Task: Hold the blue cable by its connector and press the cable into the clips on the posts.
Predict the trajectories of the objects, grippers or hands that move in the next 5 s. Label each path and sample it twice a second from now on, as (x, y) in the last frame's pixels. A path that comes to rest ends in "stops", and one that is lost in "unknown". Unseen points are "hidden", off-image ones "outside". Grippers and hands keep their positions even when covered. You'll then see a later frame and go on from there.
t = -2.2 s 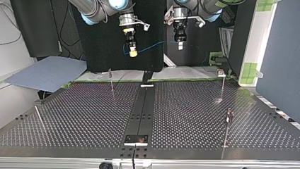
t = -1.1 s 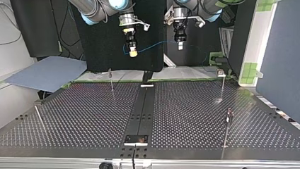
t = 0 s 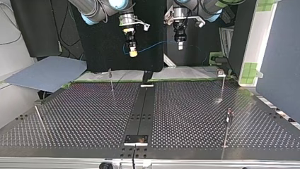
blue cable: (170, 42) (170, 42) (170, 42) (170, 42) (170, 41) (172, 41) (173, 38) (174, 37) (175, 38) (177, 47) (180, 57)
robot's left gripper: (181, 49) (181, 49) (181, 49) (181, 49) (181, 49) (181, 49) (180, 46) (182, 43) (184, 43) (187, 50) (190, 61)
robot's right gripper: (134, 54) (134, 54) (134, 54) (134, 54) (134, 54) (140, 47) (140, 43) (140, 43) (139, 48) (140, 61) (142, 73)

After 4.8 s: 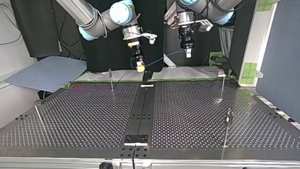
blue cable: (178, 52) (182, 64) (187, 76) (194, 82) (202, 90) (208, 98) (213, 101) (213, 102) (212, 105) (212, 106) (211, 110)
robot's left gripper: (189, 56) (195, 69) (210, 84) (221, 89) (234, 97) (250, 110) (258, 114) (252, 114) (253, 118) (255, 124) (256, 131)
robot's right gripper: (142, 67) (142, 80) (140, 85) (148, 92) (153, 103) (156, 105) (157, 106) (156, 104) (151, 105) (145, 109) (138, 116)

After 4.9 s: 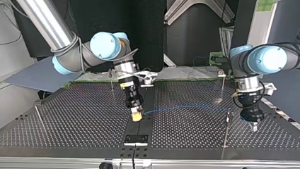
blue cable: (211, 107) (210, 118) (208, 119) (208, 119) stops
robot's left gripper: (255, 129) (257, 136) (255, 136) (253, 134) (257, 132) (248, 123) (242, 110) (239, 102) (234, 103) stops
robot's right gripper: (140, 114) (131, 121) (125, 128) (124, 129) (124, 129) (125, 128) stops

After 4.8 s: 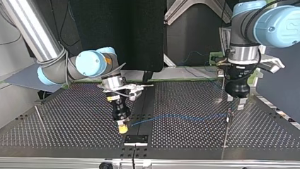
blue cable: (206, 117) (206, 117) (206, 117) (206, 117) (206, 118) (206, 120) (206, 121) (207, 122) (206, 119) (206, 111) (205, 103)
robot's left gripper: (236, 104) (235, 103) (231, 104) (223, 110) (219, 118) (216, 126) (215, 127) (216, 127) (215, 126) (203, 115) (192, 107)
robot's right gripper: (126, 127) (127, 126) (126, 126) (126, 126) (126, 126) (127, 126) (127, 126) (127, 126) (126, 122) (127, 110) (134, 96)

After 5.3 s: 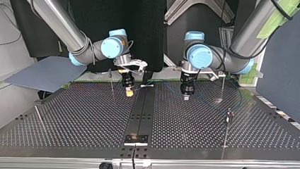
blue cable: (203, 99) (202, 93) (199, 92) (197, 91) (196, 89) (195, 88) (194, 84) (193, 80) (192, 76) (189, 76) (187, 75)
robot's left gripper: (187, 99) (179, 87) (172, 81) (167, 74) (163, 69) (158, 64) (153, 61) (145, 58) (140, 55) (133, 62) (130, 65)
robot's right gripper: (131, 92) (128, 84) (127, 74) (125, 64) (120, 65) (117, 60) (110, 59) (103, 61) (98, 62) (94, 64) (86, 67)

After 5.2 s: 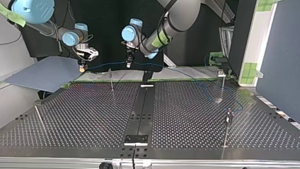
blue cable: (186, 75) (183, 78) (181, 78) (180, 77) (180, 74) (180, 75) (179, 76) (179, 77) (179, 79) (179, 83) (179, 87)
robot's left gripper: (129, 67) (127, 66) (125, 66) (126, 67) (126, 67) (125, 71) (126, 74) (128, 76) (128, 76) (131, 80) (132, 82)
robot's right gripper: (85, 69) (81, 70) (79, 71) (79, 71) (79, 71) (80, 72) (79, 74) (79, 76) (80, 76) (78, 79) (78, 79)

